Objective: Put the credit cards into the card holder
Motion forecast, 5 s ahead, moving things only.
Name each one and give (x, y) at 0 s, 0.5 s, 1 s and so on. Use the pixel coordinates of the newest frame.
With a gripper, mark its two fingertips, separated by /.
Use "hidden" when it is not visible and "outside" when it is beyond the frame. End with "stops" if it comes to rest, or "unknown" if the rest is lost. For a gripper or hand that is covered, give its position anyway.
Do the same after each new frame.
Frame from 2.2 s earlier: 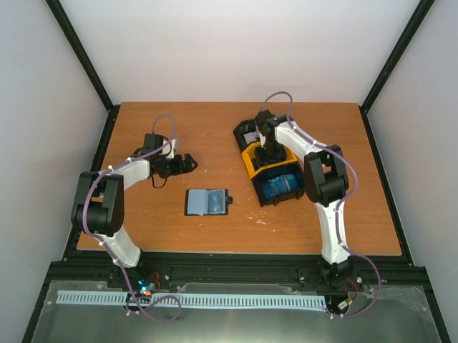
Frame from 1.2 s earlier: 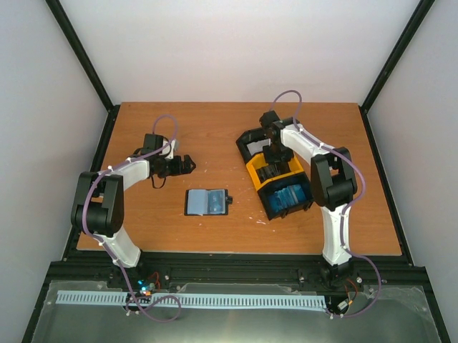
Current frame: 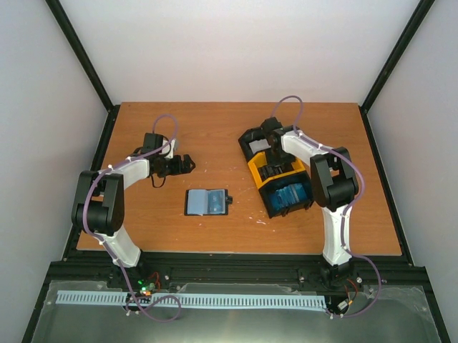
robot's left gripper: (174, 169)/(194, 165) (174, 170)/(194, 166) (174, 170)/(194, 166) (174, 170)/(194, 166) (174, 170)/(194, 166) (178, 168)/(197, 164) (208, 146)/(222, 146) (250, 147)/(257, 144) (240, 152)/(255, 149) (211, 161)/(228, 159) (198, 162)/(216, 163)
robot's right gripper: (279, 165)/(284, 164) (285, 161)/(290, 160) (290, 159)/(294, 159) (293, 158)/(294, 158) (292, 160)/(296, 160) (294, 158)/(295, 158) (292, 152)/(293, 152) (276, 142)/(277, 143) (271, 153)/(280, 155) (269, 161)/(280, 160) (271, 166)/(281, 166)

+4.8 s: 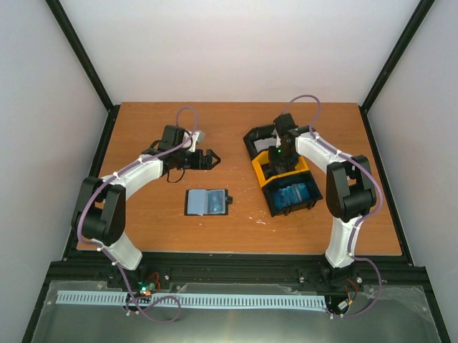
black credit card: hidden hidden hidden hidden hidden hidden (263, 171) (263, 171) (258, 171) (248, 170) (236, 174)
robot's left gripper: (201, 161)/(219, 160) (206, 168)/(220, 168) (227, 167)/(236, 169) (236, 172)/(244, 173) (244, 174)/(251, 175) (249, 172)/(254, 173) (250, 173)/(254, 173) (251, 173)/(256, 173) (249, 172)/(256, 173) (233, 159)/(245, 162) (190, 180)/(207, 177)
robot's right gripper: (271, 163)/(282, 163) (269, 169)/(278, 169) (264, 167)/(269, 168) (266, 167)/(271, 169) (267, 166)/(273, 167) (263, 166)/(268, 168) (260, 164)/(263, 165) (261, 169)/(265, 171) (267, 168)/(267, 168) (267, 150)/(267, 150) (229, 177)/(230, 178)

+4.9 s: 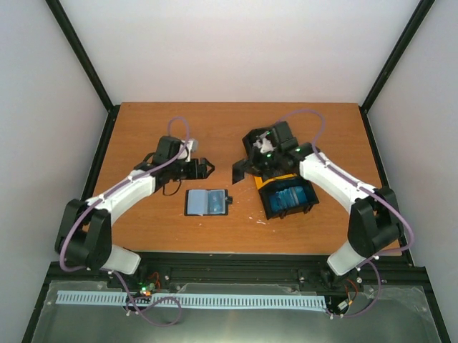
black credit card: (238, 171) (229, 180) (220, 189) (212, 197) (213, 197) (213, 196) (213, 197) (210, 199) (206, 199) (205, 201) (203, 201)
robot's left gripper: (198, 169)/(215, 168) (182, 204)/(199, 197) (183, 207)/(193, 202) (186, 204)/(192, 201) (187, 204)/(193, 202) stops
robot's right gripper: (240, 168)/(241, 169) (219, 195)/(220, 196) (213, 194)/(213, 195) (213, 195)/(214, 195) (213, 194)/(214, 194) (214, 194)/(215, 195) (216, 196)/(217, 196) (210, 197)/(211, 197) (205, 198)/(209, 200) (203, 197)/(212, 201) (199, 198)/(208, 201)

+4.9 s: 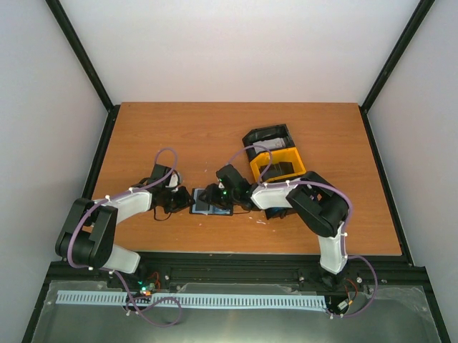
black credit card: (203, 201) (203, 201) (203, 201) (204, 200) (209, 200) (222, 202) stops
robot's left gripper: (190, 204)/(195, 202) (187, 203)/(194, 200) (193, 199)/(200, 196) (196, 202)/(202, 199) (204, 199)/(209, 197) (220, 201)/(224, 198) (211, 174)/(220, 171) (191, 172)/(204, 169) (188, 172)/(201, 169) (185, 175)/(198, 172) (184, 176)/(197, 173)
robot's right gripper: (199, 198)/(207, 201) (203, 194)/(215, 197) (206, 200)/(210, 200) (209, 204)/(211, 204) (214, 199)/(216, 199) (250, 169)/(255, 170) (282, 151)/(293, 155) (266, 147)/(280, 148) (269, 164)/(284, 163) (266, 168)/(277, 168) (261, 168)/(273, 169)

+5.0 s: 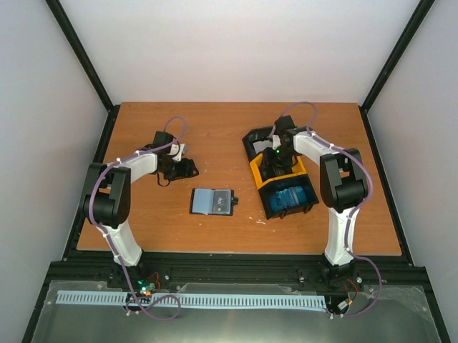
black and yellow card bins: (280, 171) (277, 172) (272, 173) stops
black credit card: hidden hidden hidden hidden hidden (256, 175) (257, 167) (249, 143) (229, 175) (223, 192) (217, 198)
robot's left gripper: (184, 176)/(197, 173) (184, 176)/(197, 173) (184, 176)/(197, 173) (184, 176)/(197, 173) (184, 176)/(198, 174) (184, 176)/(198, 174) (184, 174)/(198, 172) (178, 158)/(196, 156) (184, 175)/(200, 171) (186, 197)/(199, 190) (186, 205)/(194, 201)
robot's right gripper: (261, 168)/(273, 169) (259, 167)/(268, 170) (257, 168)/(263, 170) (255, 168)/(260, 170) (253, 170)/(259, 172) (252, 176)/(256, 177) (259, 165)/(259, 165) (251, 132)/(252, 132) (229, 169)/(230, 169) (221, 188)/(222, 188) (218, 193)/(218, 193)

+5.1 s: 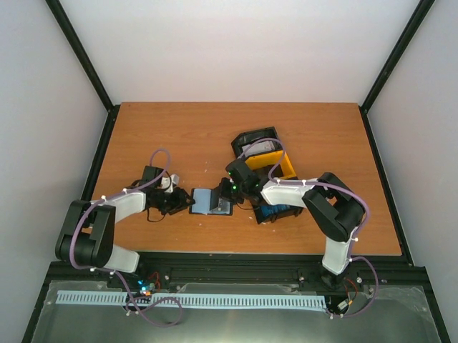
black credit card: (215, 199) (212, 198) (209, 198) (209, 198) (211, 198) (208, 198) (208, 194) (209, 191) (206, 190) (203, 192) (200, 196)
robot's left gripper: (187, 206)/(194, 202) (188, 205)/(192, 203) (188, 205)/(192, 203) (188, 205)/(192, 203) (188, 205)/(192, 202) (188, 205)/(192, 203) (185, 204)/(191, 200) (191, 192)/(201, 186) (200, 200)/(204, 195) (203, 194)/(203, 194) (197, 200)/(197, 200)
robot's right gripper: (217, 193)/(217, 193) (214, 193)/(215, 194) (212, 194)/(213, 194) (216, 190)/(217, 190) (216, 193)/(216, 193) (211, 194)/(211, 194) (208, 192)/(208, 192) (213, 184)/(213, 184) (207, 184)/(207, 184) (208, 186)/(213, 189) (214, 187)/(220, 188)

